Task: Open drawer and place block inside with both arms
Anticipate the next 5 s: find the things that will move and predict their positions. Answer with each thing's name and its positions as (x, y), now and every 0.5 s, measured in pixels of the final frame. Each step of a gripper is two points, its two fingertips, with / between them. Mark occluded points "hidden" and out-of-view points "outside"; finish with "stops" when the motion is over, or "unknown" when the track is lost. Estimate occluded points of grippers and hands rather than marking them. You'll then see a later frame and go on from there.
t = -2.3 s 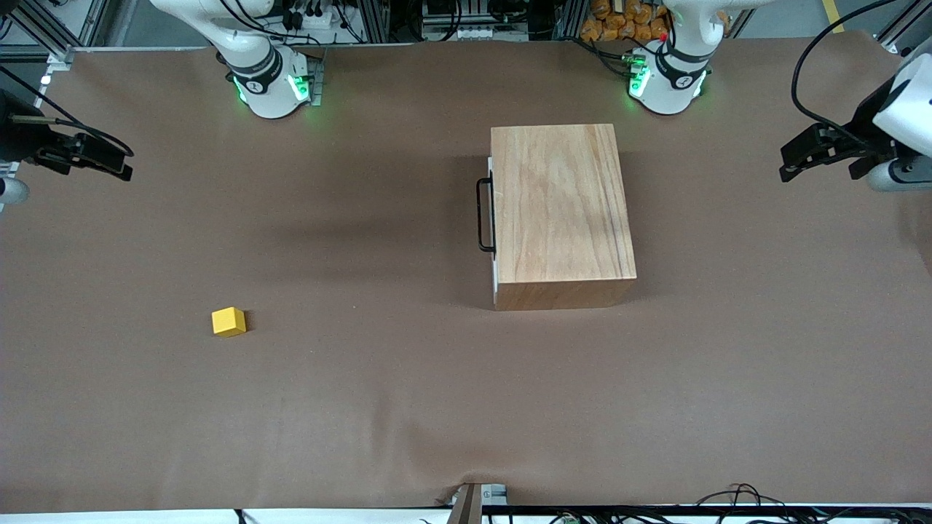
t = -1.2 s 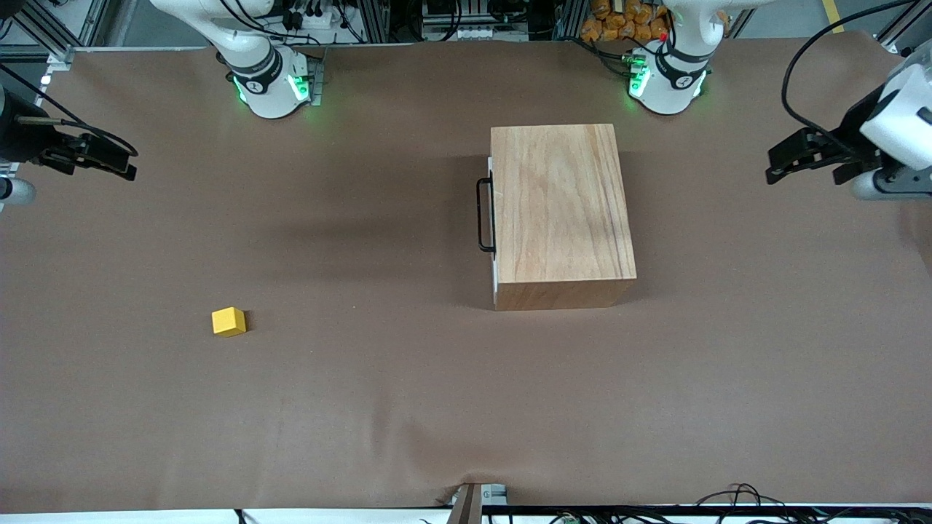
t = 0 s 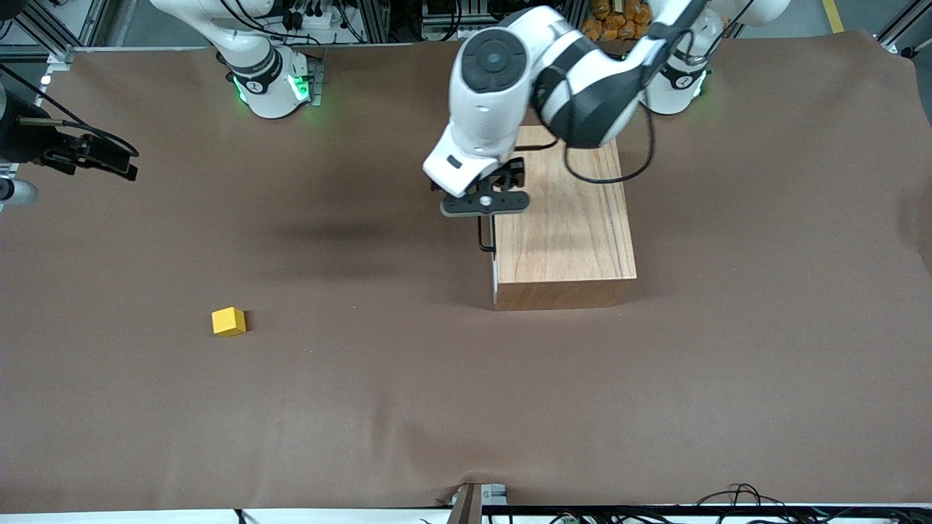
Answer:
wooden drawer with black handle: (550, 215) (550, 215) (550, 215) (550, 215) (550, 215) (547, 215) (538, 215) (531, 215) (521, 215) (510, 215) (507, 215)
robot's left gripper: (448, 193)/(497, 190) (430, 196)/(472, 191) (449, 211)/(487, 204) (450, 212)/(487, 205) (447, 216)/(484, 209) (438, 217)/(476, 211) (424, 220)/(463, 214) (417, 218)/(456, 212) (407, 212)/(446, 207) (395, 205)/(435, 201) (394, 206)/(434, 202)
robot's right gripper: (78, 170)/(134, 175) (78, 169)/(134, 175) (78, 169)/(134, 175) (79, 170)/(135, 175) (81, 170)/(137, 176) (94, 185)/(149, 190) (143, 239)/(191, 243) (177, 303)/(219, 305) (195, 330)/(235, 322) (207, 325)/(245, 317) (215, 323)/(238, 318)

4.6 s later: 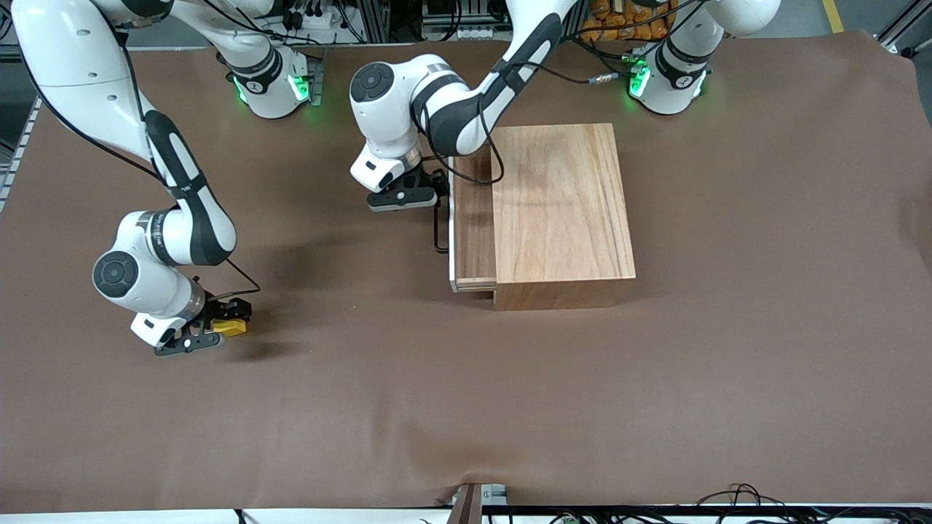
yellow block: (229, 322) (223, 315) (195, 277) (186, 230) (232, 205) (312, 193) (409, 189) hidden hidden hidden (457, 223)
wooden drawer with black handle: (510, 215) (506, 215) (497, 215) stops
robot's left gripper: (395, 206)/(435, 202) (392, 206)/(432, 202) (382, 202)/(422, 199) (367, 192)/(407, 189) (396, 176)/(444, 168) (493, 174)/(547, 168) (634, 181)/(696, 178) (731, 186)/(794, 183) (788, 185)/(852, 184) (815, 185)/(881, 183) (819, 182)/(885, 181)
robot's right gripper: (208, 325)/(244, 318) (211, 319)/(234, 314) (180, 282)/(206, 276) (162, 233)/(190, 227) (215, 206)/(244, 202) (301, 190)/(330, 190) (403, 187)/(430, 188) (442, 203)/(468, 205) (449, 210)/(476, 212) (437, 209)/(480, 213) (364, 215)/(413, 214)

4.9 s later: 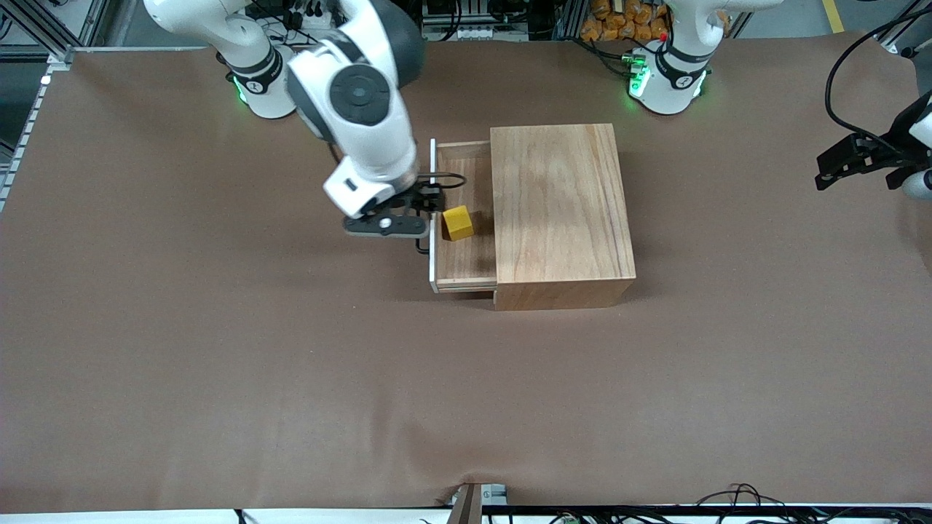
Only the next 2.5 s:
robot's left gripper: (821, 185)/(886, 183) (814, 177)/(879, 176) (818, 170)/(883, 169) stops
robot's right gripper: (381, 213)/(428, 214) (256, 221)/(309, 214) (105, 202)/(162, 198) (56, 166)/(116, 166) (75, 162)/(135, 159) (75, 161)/(135, 159)

